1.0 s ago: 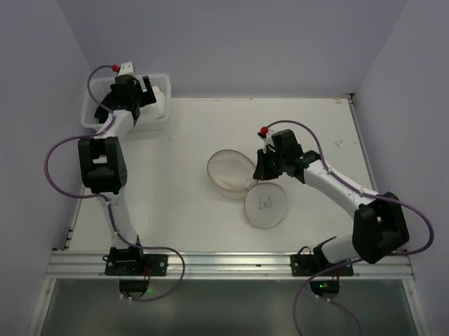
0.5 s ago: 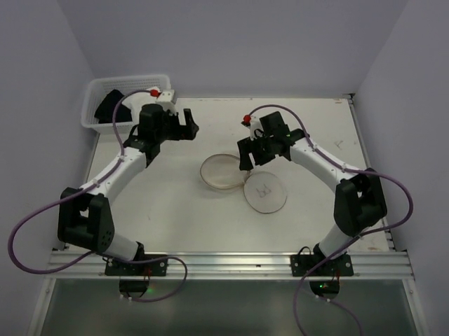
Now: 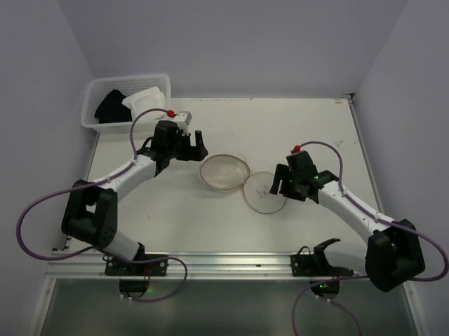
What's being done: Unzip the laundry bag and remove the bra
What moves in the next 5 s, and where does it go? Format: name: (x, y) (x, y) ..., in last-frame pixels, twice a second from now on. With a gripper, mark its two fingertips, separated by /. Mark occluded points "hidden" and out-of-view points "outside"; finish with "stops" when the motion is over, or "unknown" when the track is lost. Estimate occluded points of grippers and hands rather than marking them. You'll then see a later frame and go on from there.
round white mesh laundry bag: (243, 183) (244, 183) (243, 181) (250, 176) (252, 179) (252, 183) (250, 186) (250, 186) (252, 184) stops
robot's left gripper: (188, 151)/(207, 153) (197, 168)/(214, 169) (201, 168)/(210, 168) (218, 177)/(218, 177) (233, 178)/(233, 178) (235, 178)/(235, 178) (228, 179)/(230, 179) (194, 177)/(213, 171) (168, 164)/(191, 158) (149, 155)/(174, 149) (105, 163)/(133, 154)
robot's right gripper: (271, 191)/(287, 195) (274, 201)/(284, 207) (279, 202)/(279, 202) (286, 171)/(286, 171) (260, 166)/(260, 166) (235, 181)/(235, 181) (228, 188)/(228, 188) (227, 192)/(227, 192) (222, 185)/(235, 181) (261, 141)/(283, 141) (341, 152)/(371, 158)

